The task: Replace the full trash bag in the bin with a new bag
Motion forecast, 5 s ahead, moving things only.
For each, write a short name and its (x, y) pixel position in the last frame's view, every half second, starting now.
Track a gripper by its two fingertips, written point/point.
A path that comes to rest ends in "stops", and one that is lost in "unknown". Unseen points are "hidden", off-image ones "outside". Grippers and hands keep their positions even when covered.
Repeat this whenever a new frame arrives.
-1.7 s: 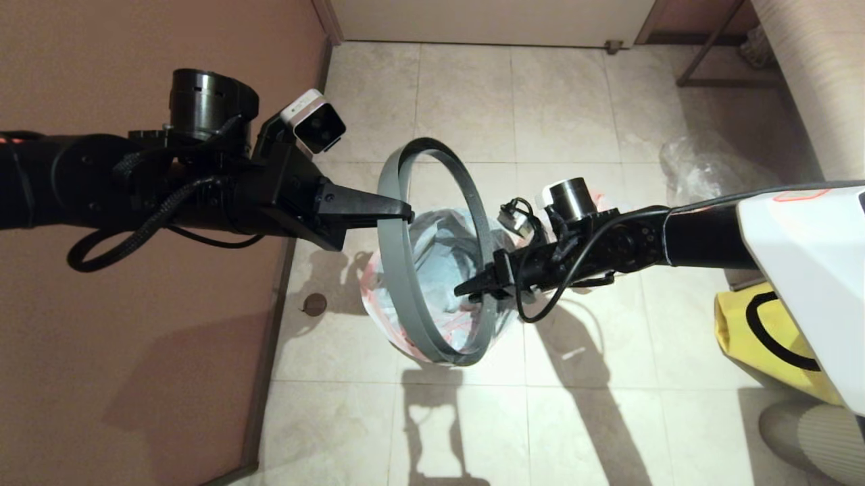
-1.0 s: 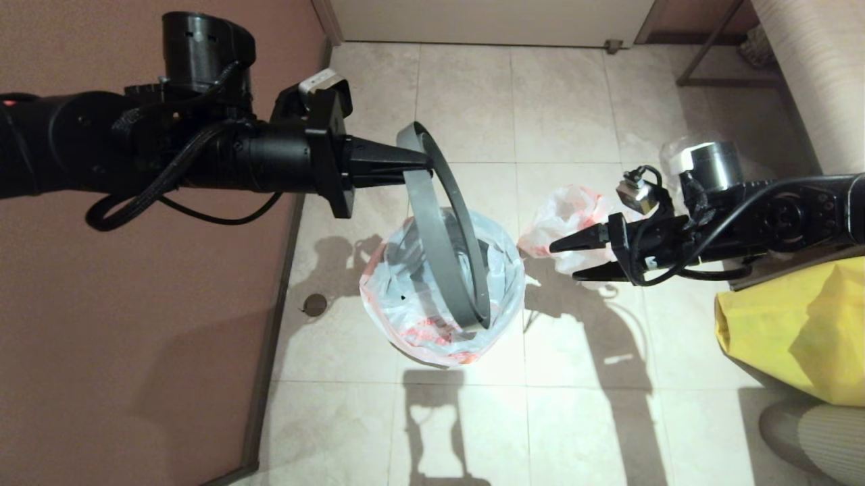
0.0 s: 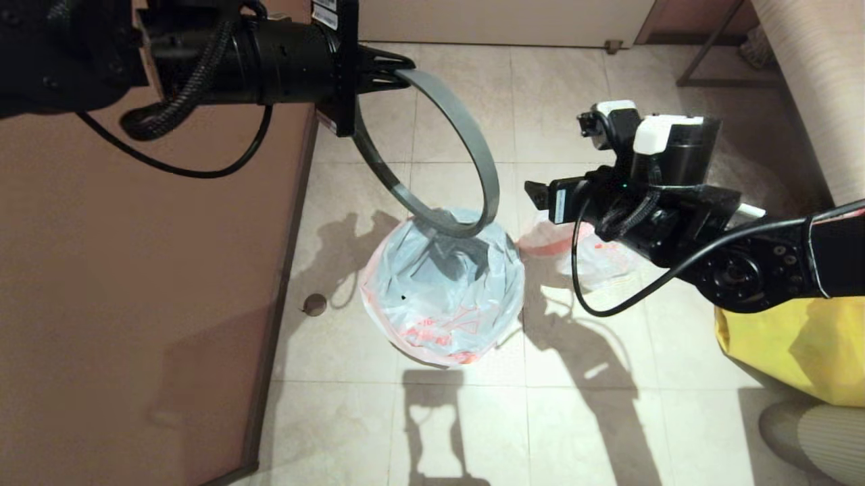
gray bin rim ring: (426, 153) (422, 153) (418, 154) (414, 152) (415, 142) (419, 134) (414, 140) (418, 147) (403, 165) (433, 206) (456, 251)
robot's left gripper: (412, 74)/(413, 71) (412, 92)/(413, 89) (405, 85)/(405, 82) (405, 80)/(406, 77) (405, 70)/(405, 67) (403, 67)/(404, 63) (404, 71)/(405, 68) (406, 74)/(407, 71) (403, 95)/(411, 57) (369, 85)/(388, 1) (369, 92)/outside
robot's right gripper: (528, 182)/(592, 175) (497, 178)/(567, 159) (484, 179)/(558, 151) (447, 188)/(516, 151) (441, 167)/(509, 135) (463, 134)/(537, 108) (448, 149)/(510, 126) (475, 136)/(484, 133) (476, 136)/(485, 133) (499, 176)/(507, 174) (519, 228)/(525, 227)

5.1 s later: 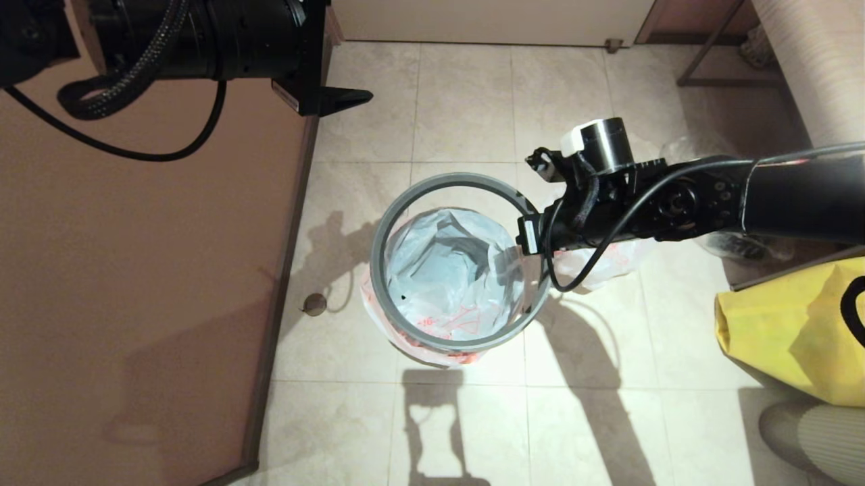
gray bin rim ring: (461, 263) (447, 272) (433, 274) (429, 273) (425, 272) (425, 274) (428, 280) (431, 285) (435, 280) (438, 278) (438, 273)
robot's right gripper: (518, 237)/(524, 236) (501, 247)/(507, 246) (487, 250)/(518, 245) (489, 252)/(535, 242) (475, 259)/(527, 244) (469, 264)/(511, 251) (489, 261)/(491, 260) (503, 252)/(505, 251) (509, 251)/(511, 250) (510, 250)/(513, 250) (509, 243)/(511, 242)

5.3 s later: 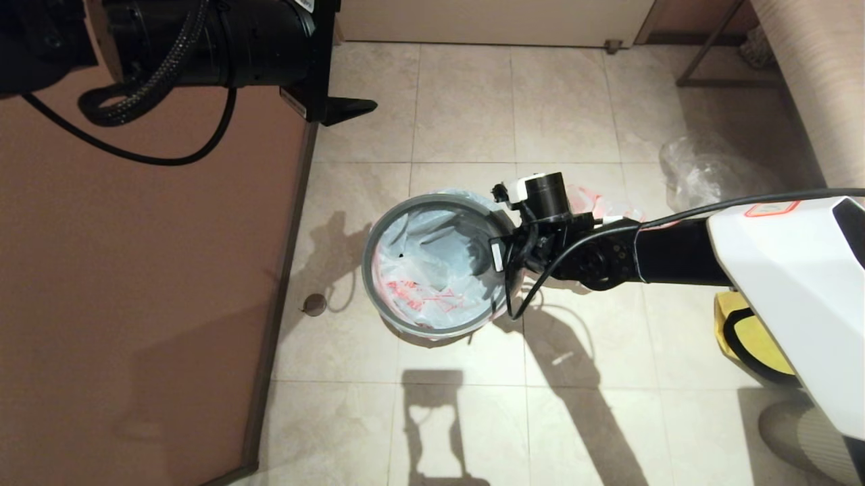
robot's right gripper: (509, 243)/(511, 242) (513, 241)/(515, 241) (516, 239)/(518, 239) (512, 241)/(514, 241) (510, 237)/(512, 237) (502, 227)/(505, 226) (500, 235)/(502, 235) (504, 235)/(506, 235) (509, 233)/(511, 232) stops

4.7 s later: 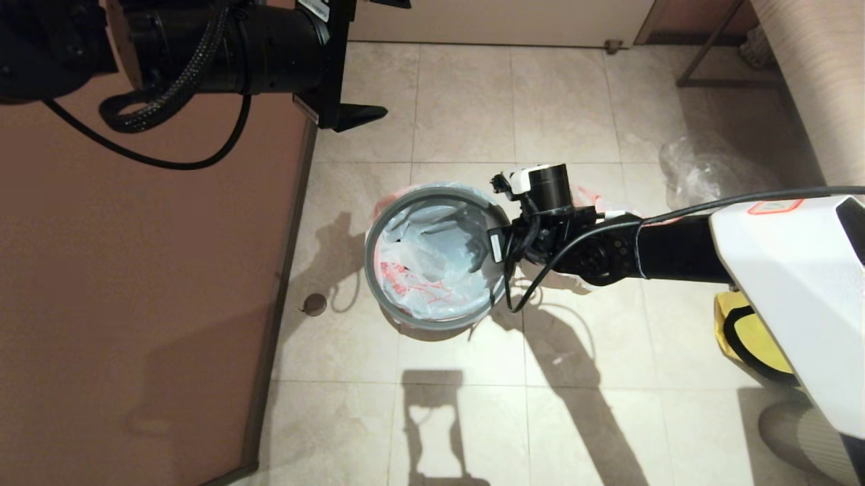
trash bin with white liner: (441, 255) (441, 248) (441, 247) (440, 246) (439, 245) (439, 245) (440, 242) (441, 239) stops
robot's right gripper: (507, 232)/(509, 232) (511, 229)/(513, 228) (512, 231)/(514, 231) (511, 229)/(513, 228) (509, 227)/(511, 226) (507, 218)/(509, 217) (505, 218)/(507, 218) (505, 222)/(507, 221) (502, 219)/(504, 219) (492, 207)/(522, 202) (495, 209)/(529, 203)

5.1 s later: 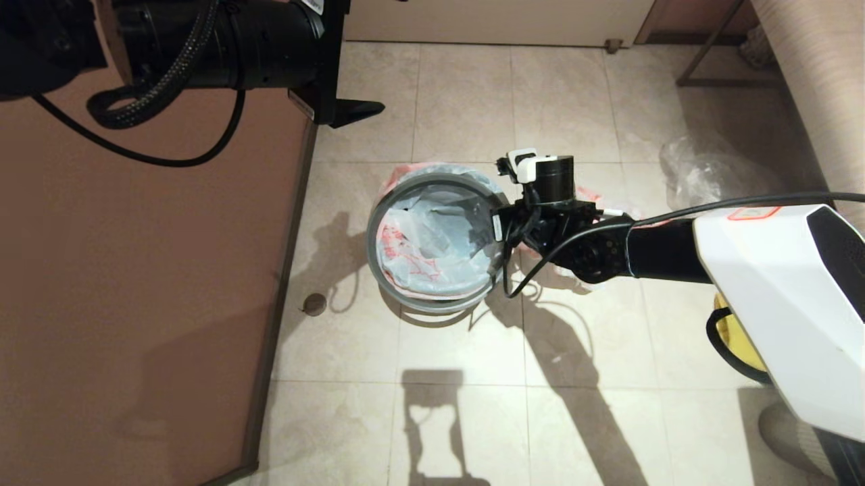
gray bin rim ring: (438, 244) (438, 238) (439, 231) (440, 229) stops
robot's left gripper: (380, 104)/(407, 1) (381, 104)/(408, 1) (382, 105)/(409, 3) (383, 106)/(410, 4) (383, 107)/(410, 4) (377, 97)/outside (385, 107)/(413, 4) (388, 111)/(416, 10) (392, 135)/(424, 55) (406, 192)/(439, 150) (407, 205)/(408, 204)
robot's right gripper: (496, 210)/(527, 204) (510, 206)/(511, 205) (509, 206)/(511, 206) (511, 208)/(513, 208) (512, 204)/(514, 204) (509, 209)/(511, 209) (509, 215)/(511, 214) (495, 213)/(527, 206) (503, 199)/(551, 200) (516, 205)/(516, 205) (512, 219)/(513, 219)

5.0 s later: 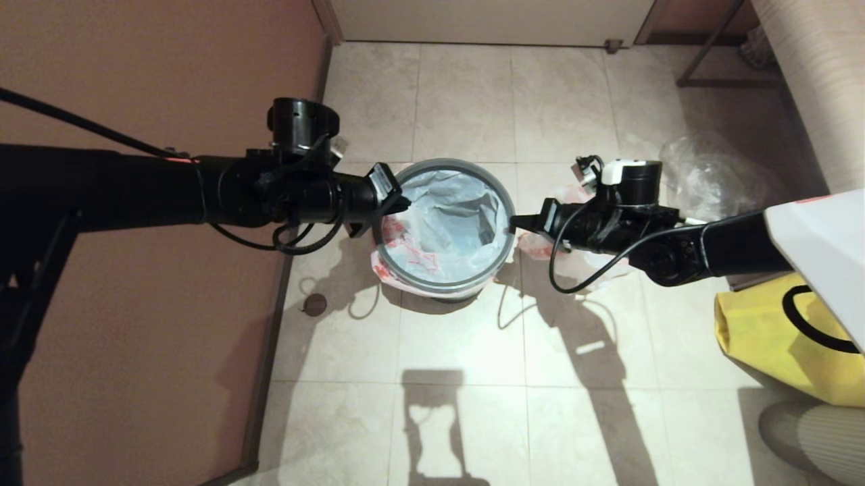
robot's left gripper: (407, 205)/(408, 204) (388, 204)/(389, 203) (397, 225)/(398, 225) (400, 241)/(401, 241) (410, 209)/(410, 208) (400, 161)/(401, 160) (243, 202)/(244, 202) outside outside outside outside
robot's right gripper: (512, 219)/(513, 219) (504, 210)/(505, 210) (497, 215)/(498, 215) (495, 222)/(496, 223) (505, 202)/(506, 202) (605, 176)/(607, 177) (775, 236)/(776, 237) outside outside outside outside

